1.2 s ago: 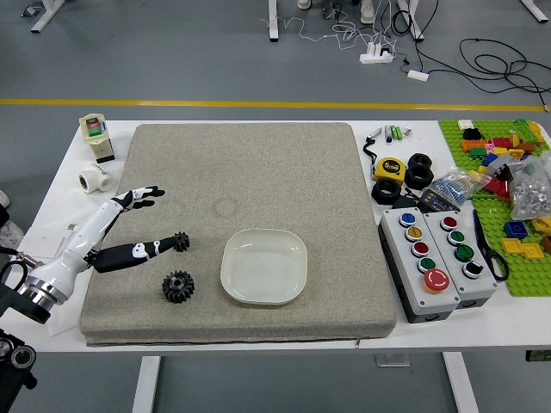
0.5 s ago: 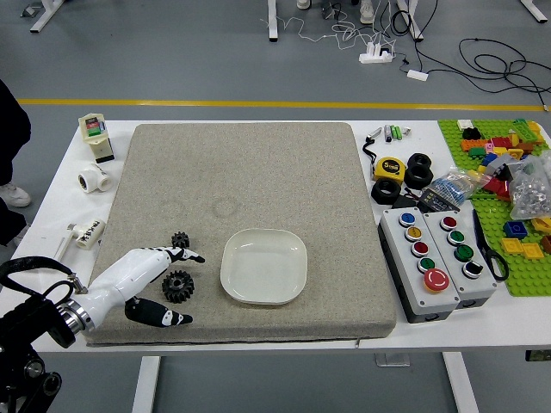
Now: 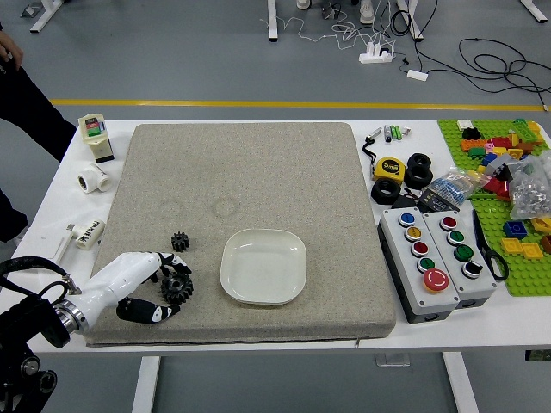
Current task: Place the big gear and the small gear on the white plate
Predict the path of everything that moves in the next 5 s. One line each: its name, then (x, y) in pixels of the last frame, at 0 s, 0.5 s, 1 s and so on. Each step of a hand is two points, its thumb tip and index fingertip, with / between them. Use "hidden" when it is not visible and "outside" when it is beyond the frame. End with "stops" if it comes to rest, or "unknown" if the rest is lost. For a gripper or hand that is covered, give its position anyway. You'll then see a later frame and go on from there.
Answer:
big black gear: (178, 286) (177, 288) (189, 263) (239, 258) (266, 261) (261, 266) stops
small black gear: (180, 242) (180, 242) (180, 242) hidden hidden hidden (180, 242) (180, 242) (179, 241) (192, 239) (214, 235)
white and black robot hand: (178, 308)/(189, 272) (179, 306)/(189, 274) (193, 281)/(202, 248) (239, 275)/(253, 245) (269, 278)/(285, 241) (259, 272)/(273, 221) (220, 253)/(229, 210) (192, 253)/(200, 228) (184, 251)/(194, 234) (195, 246)/(206, 234) (216, 244)/(228, 233)

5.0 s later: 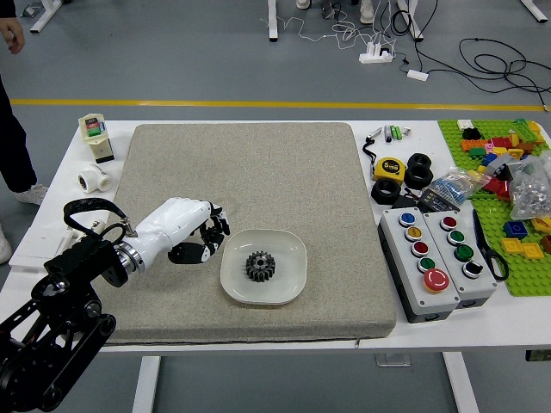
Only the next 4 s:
small black gear: (214, 235) (254, 256) (259, 258) stops
white and black robot hand: (216, 244)/(228, 233) (252, 265)/(267, 252) (262, 270)/(282, 250) (263, 269)/(283, 246) (247, 220)/(259, 195) (175, 168)/(170, 148) (124, 150)/(124, 143) (104, 150)/(126, 156) (104, 152)/(127, 158)

